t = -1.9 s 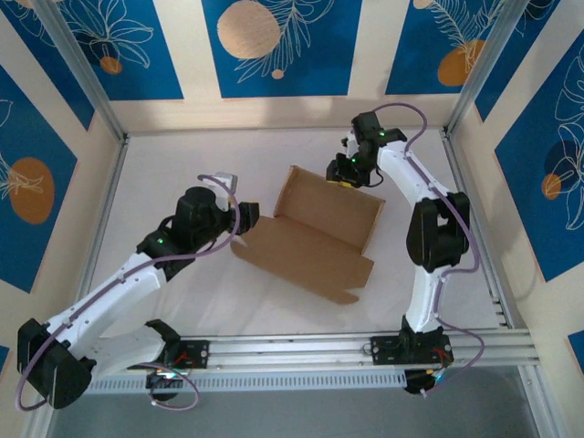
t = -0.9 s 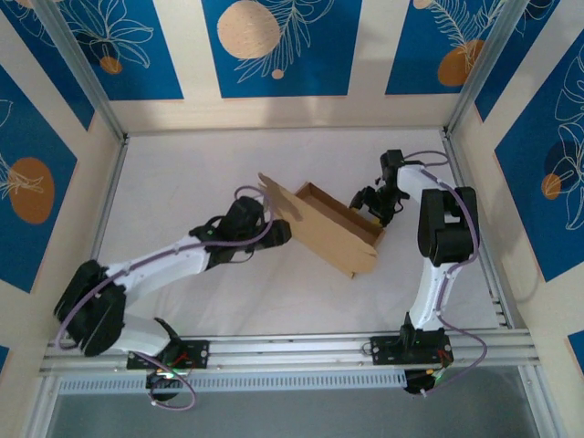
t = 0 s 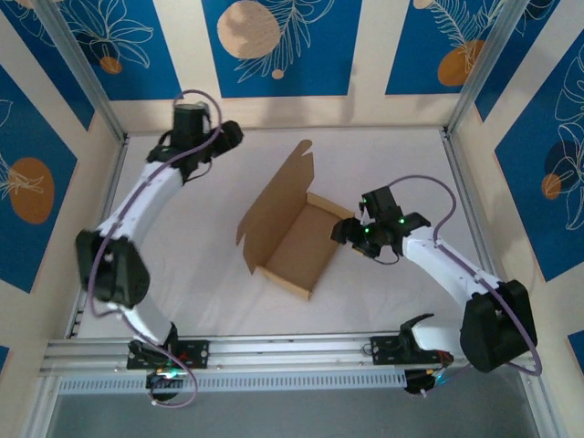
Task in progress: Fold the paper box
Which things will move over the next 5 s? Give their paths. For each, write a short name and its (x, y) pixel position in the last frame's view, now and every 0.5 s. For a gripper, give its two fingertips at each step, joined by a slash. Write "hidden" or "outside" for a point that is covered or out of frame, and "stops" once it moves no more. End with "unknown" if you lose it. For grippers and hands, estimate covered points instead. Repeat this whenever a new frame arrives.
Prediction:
brown cardboard box: (291, 224) (291, 224) (291, 224) (294, 215) (294, 212) (293, 210) (295, 217) (299, 223) stops
robot's left gripper: (220, 144)/(240, 134) (209, 195)/(229, 188) (212, 212)/(232, 206) (187, 215)/(210, 204) (198, 252)/(219, 241) (199, 251)/(220, 239) (193, 235)/(218, 226) (189, 240)/(215, 233) (217, 253)/(238, 256) (205, 211)/(234, 213) (220, 194)/(246, 204)
robot's right gripper: (334, 238)/(352, 246) (321, 205)/(335, 195) (323, 207)/(332, 201) (346, 226)/(349, 225) (346, 223)/(349, 222) (347, 221)/(349, 219) (337, 224)/(355, 220) (347, 221)/(363, 225) (356, 230)/(371, 234) (361, 207)/(386, 212) (350, 197)/(375, 189)

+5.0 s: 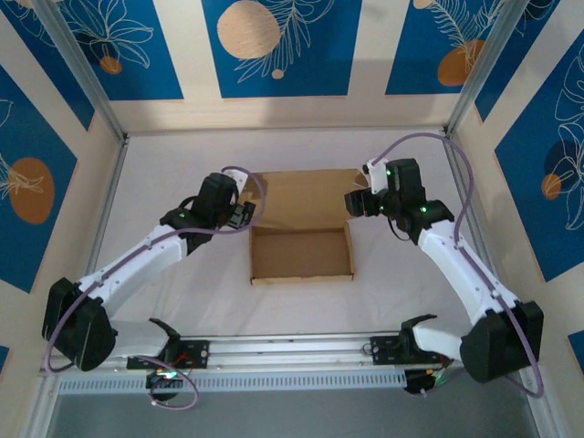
brown cardboard box: (299, 224) (297, 223) (291, 218) (288, 216) (284, 214) (277, 211) (275, 211) (275, 211) (279, 212) (281, 216) (280, 225)
robot's left gripper: (221, 194)/(246, 204) (228, 189)/(247, 198) (235, 192)/(241, 194) (233, 193)/(236, 194) (230, 193)/(233, 193) (225, 182)/(226, 182) (224, 182)/(224, 182) (228, 186)/(229, 186) (231, 190)/(231, 190) (233, 195)/(233, 195) (230, 204)/(231, 204)
robot's right gripper: (350, 197)/(375, 189) (343, 195)/(356, 189) (343, 198)/(347, 197) (340, 197)/(345, 198) (333, 194)/(343, 194) (325, 192)/(330, 189) (326, 198)/(327, 197) (329, 190)/(330, 189) (330, 192)/(332, 192) (331, 194)/(332, 194) (328, 205)/(329, 205)

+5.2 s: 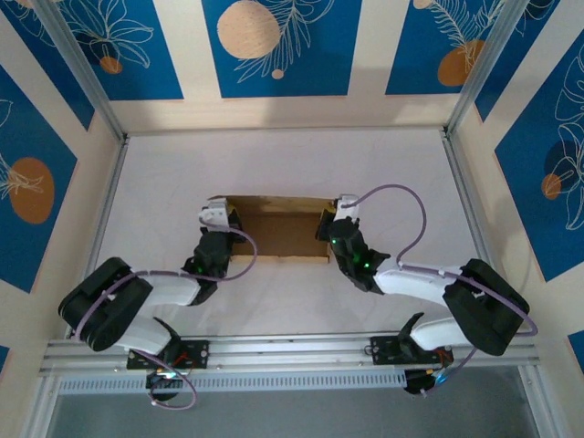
brown cardboard box: (279, 228) (282, 231) (286, 229) (290, 229) (293, 228) stops
robot's left gripper: (231, 207)/(231, 207) (232, 211)/(232, 211) (236, 211)/(236, 211) (240, 212)/(240, 212) (245, 212)/(246, 212) (249, 225)/(263, 232) (243, 232)/(258, 238) (238, 245)/(249, 250) (224, 228)/(239, 228) (236, 230)/(252, 225) (243, 225)/(257, 220)
robot's right gripper: (329, 209)/(330, 209) (322, 225)/(336, 225) (323, 226)/(347, 223) (355, 202)/(373, 204) (332, 198)/(353, 201) (336, 211)/(356, 214) (335, 210)/(355, 214) (335, 216)/(356, 220) (329, 234)/(350, 236) (331, 232)/(354, 235) (339, 241)/(358, 246)

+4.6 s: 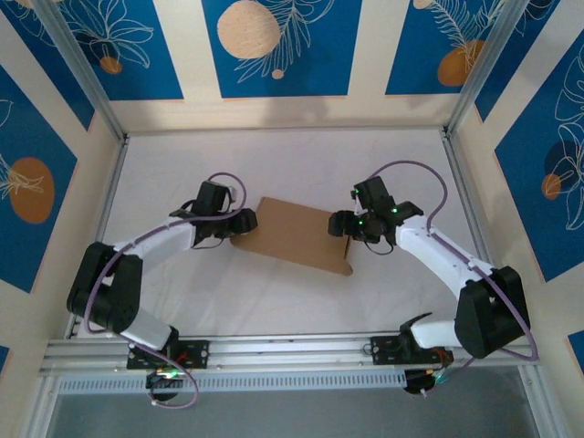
brown cardboard box: (297, 235) (295, 232) (293, 229) (291, 227) (292, 223) (292, 219) (293, 215) (295, 211) (304, 212) stops
robot's left gripper: (239, 226)/(254, 222) (244, 226)/(257, 222) (233, 224)/(247, 220) (239, 221)/(250, 218) (247, 217)/(251, 216) (246, 213)/(248, 213) (248, 211)/(248, 211) (243, 213)/(246, 211) (252, 199)/(273, 217) (283, 221)/(290, 254) (289, 212)/(291, 234)
robot's right gripper: (333, 229)/(356, 232) (341, 244)/(357, 249) (340, 238)/(347, 240) (333, 228)/(340, 230) (329, 230)/(346, 236) (341, 222)/(357, 236) (328, 214)/(341, 231) (320, 208)/(327, 218) (330, 212)/(335, 224) (333, 220)/(337, 233) (336, 218)/(339, 232)

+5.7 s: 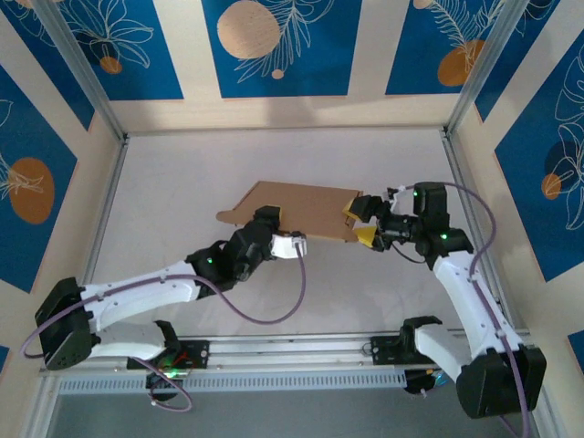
brown cardboard box: (297, 212) (294, 244) (289, 265) (289, 265) (289, 264) (290, 263) (293, 258) stops
robot's left gripper: (280, 210)/(282, 228) (277, 238)/(277, 258) (279, 255)/(280, 273) (280, 256)/(282, 274) (280, 255)/(282, 272) (282, 250)/(284, 268) (282, 233)/(288, 259) (244, 207)/(262, 232) (226, 228)/(241, 246) (228, 236)/(231, 239) (237, 241)/(239, 243)
robot's right gripper: (345, 210)/(354, 230) (367, 219)/(384, 224) (345, 247)/(363, 242) (347, 245)/(349, 244) (347, 243)/(348, 243) (349, 242)/(349, 242) (353, 240)/(354, 240) (356, 235)/(357, 234) stops

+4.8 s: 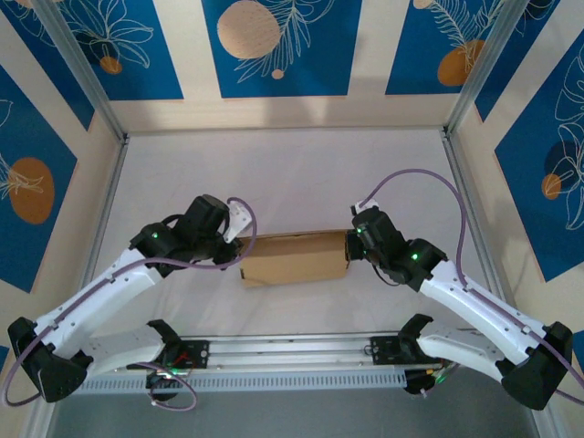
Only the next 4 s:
robot's right gripper: (352, 234)/(353, 234) (353, 235)/(354, 235) (350, 235)/(350, 235) (348, 234)/(349, 234) (348, 234)/(349, 234) (345, 235)/(345, 234) (345, 236)/(346, 236) (347, 242)/(352, 241) (336, 261)/(356, 253)

